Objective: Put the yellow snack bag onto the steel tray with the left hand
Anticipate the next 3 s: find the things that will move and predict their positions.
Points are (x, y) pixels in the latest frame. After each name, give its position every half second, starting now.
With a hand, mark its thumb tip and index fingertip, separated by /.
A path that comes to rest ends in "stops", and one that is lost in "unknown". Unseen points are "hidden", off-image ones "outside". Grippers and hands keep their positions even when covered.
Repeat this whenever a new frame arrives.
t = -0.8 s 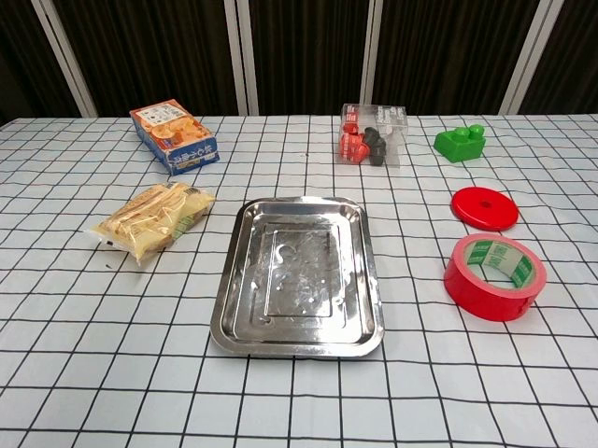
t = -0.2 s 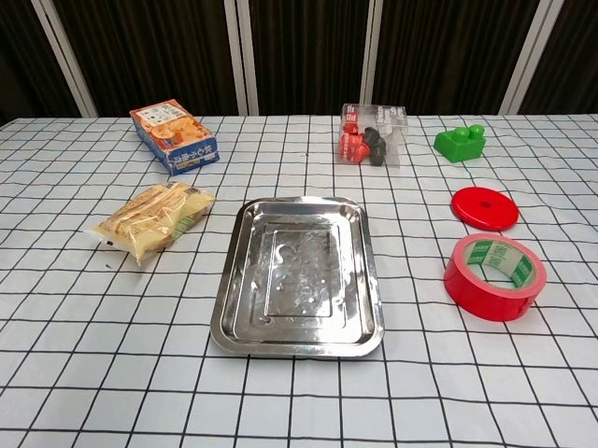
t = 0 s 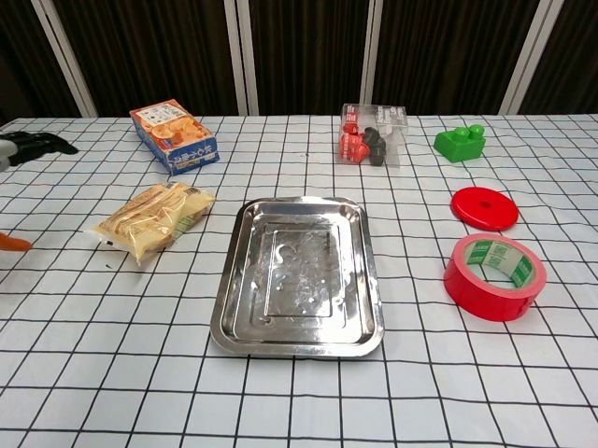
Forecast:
yellow snack bag: (153, 220) (153, 220) (152, 222) (157, 219) (218, 208) (289, 232) (299, 255)
left robot hand: (31, 246)/(78, 151) (101, 250)/(148, 167) (117, 249)/(162, 180) (135, 244)/(179, 184) (194, 235)/(243, 166) (266, 249)/(316, 166) (274, 259)/(327, 163)

